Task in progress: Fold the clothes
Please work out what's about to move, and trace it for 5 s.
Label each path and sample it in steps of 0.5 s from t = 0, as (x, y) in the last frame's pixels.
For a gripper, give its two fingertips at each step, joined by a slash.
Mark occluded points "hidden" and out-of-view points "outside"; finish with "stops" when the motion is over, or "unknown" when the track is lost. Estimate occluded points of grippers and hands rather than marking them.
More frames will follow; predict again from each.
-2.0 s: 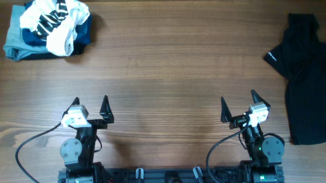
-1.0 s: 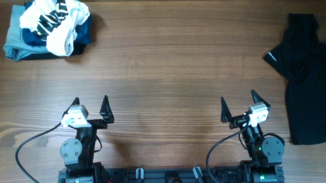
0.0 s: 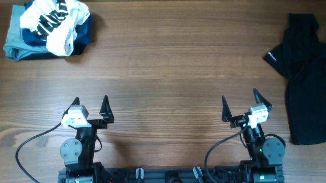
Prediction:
black polo shirt: (308, 81) (308, 81) (308, 81) (308, 81) (308, 81) (308, 81) (289, 78) (252, 73) (232, 74) (211, 75) (202, 75)
robot's left gripper: (79, 98)/(105, 96) (80, 87)/(107, 88) (86, 61)/(108, 53) (90, 65)/(111, 56) (91, 68)/(112, 59) (92, 69)/(112, 58) (91, 67)/(111, 57) (90, 65)/(110, 55) (90, 66)/(110, 55) (104, 79)/(126, 73) (107, 79)/(127, 72)
robot's right gripper: (224, 96)/(253, 89) (236, 87)/(269, 80) (227, 59)/(254, 55) (229, 53)/(250, 58) (262, 54)/(281, 62) (266, 56)/(275, 61) (243, 54)/(244, 54) (144, 51)/(144, 51) (129, 75)/(146, 60) (197, 67)/(224, 70) (217, 96)/(240, 105)

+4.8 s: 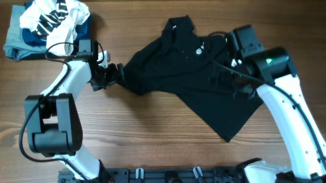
black polo shirt: (202, 75) (202, 75) (202, 75) (202, 75) (202, 75) (202, 75) (203, 69) (205, 63) (177, 57) (177, 93) (180, 80)
robot's left gripper: (108, 84)/(127, 77) (114, 77)/(132, 73) (121, 78)/(127, 78) (125, 79)/(125, 79) (125, 79)/(125, 79) (125, 78)/(125, 78) (125, 78)/(125, 78) (111, 56)/(111, 56) (65, 13)/(65, 13) (39, 31)/(39, 31) (94, 21)/(94, 21)
robot's right gripper: (213, 78)/(240, 86) (220, 100)/(240, 109) (219, 103)/(240, 112) (213, 126)/(234, 140) (218, 132)/(231, 147) (222, 123)/(233, 137) (220, 133)/(221, 134) (248, 73)/(248, 73) outside outside (284, 45)/(284, 45)

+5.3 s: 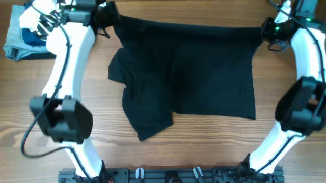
black polo shirt: (182, 73) (183, 59) (184, 62) (183, 68) stops
robot's left gripper: (111, 16)/(111, 16) outside (124, 12)/(124, 12) (125, 41)/(125, 41) (119, 53)/(131, 51) (111, 55)/(135, 50) (126, 82)/(152, 77) (147, 111)/(167, 113) (147, 122)/(163, 124) (154, 126)/(154, 126) (147, 110)/(147, 110)
robot's right gripper: (260, 32)/(260, 32) (261, 16)/(261, 16) (259, 27)/(259, 27) (253, 45)/(254, 45) (247, 45)/(260, 49) (245, 43)/(265, 54) (256, 57)/(279, 73) (246, 63)/(266, 78) (247, 62)/(267, 77) (243, 79)/(260, 91) (246, 91)/(258, 100)

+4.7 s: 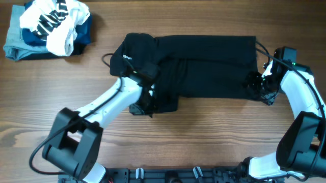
black polo shirt: (183, 69) (183, 69) (186, 69) (188, 67) (191, 64) (191, 63) (190, 61) stops
robot's left gripper: (151, 115)/(151, 115) (147, 110)/(147, 110) (144, 108)/(144, 108) (143, 91)/(144, 91) (146, 58)/(146, 58) (146, 55)/(146, 55) (138, 43)/(138, 43) (141, 41)/(141, 41) (127, 39)/(149, 33) (112, 53)/(136, 47) (111, 56)/(136, 50)
robot's right gripper: (241, 86)/(257, 97) (250, 93)/(260, 101) (254, 97)/(255, 98) (259, 95)/(259, 95) (257, 94)/(258, 94) (257, 84)/(257, 84) (260, 68)/(261, 68) (256, 65)/(256, 65) (247, 54)/(265, 66) (246, 59)/(268, 62) (242, 66)/(256, 68)

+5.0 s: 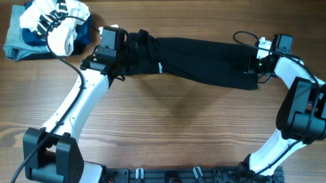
black polo shirt: (190, 59) (198, 62) (195, 62) (185, 61) (181, 60) stops
robot's right gripper: (242, 66)/(256, 68) (258, 71)/(258, 71) (257, 65)/(257, 65) (213, 54)/(214, 54) (198, 61)/(219, 62) (206, 70)/(213, 71) (176, 75)/(191, 73) (200, 49)/(219, 51) (204, 50)/(221, 52) (208, 50)/(212, 51) (196, 39)/(198, 39)

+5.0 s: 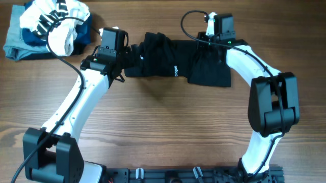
black polo shirt: (180, 59) (180, 59) (180, 59) (180, 59) (181, 59) (173, 59) (162, 58) (155, 60) (168, 60) (171, 61) (172, 61)
robot's left gripper: (111, 58)/(135, 53) (112, 57)/(137, 53) (111, 52)/(130, 51) (121, 61)/(137, 60) (138, 57)/(151, 58) (153, 57)/(153, 57) (130, 56)/(130, 56) (121, 52)/(121, 52) (155, 47)/(156, 47) (187, 63)/(187, 63) (185, 50)/(205, 56)
robot's right gripper: (196, 39)/(198, 39) (186, 43)/(207, 44) (225, 35)/(250, 37) (225, 35)/(250, 37) (225, 35)/(250, 36) (226, 35)/(248, 36) (211, 49)/(211, 49) (189, 63)/(189, 63) (187, 63)/(187, 63) (187, 55)/(188, 55) (241, 11)/(241, 11)

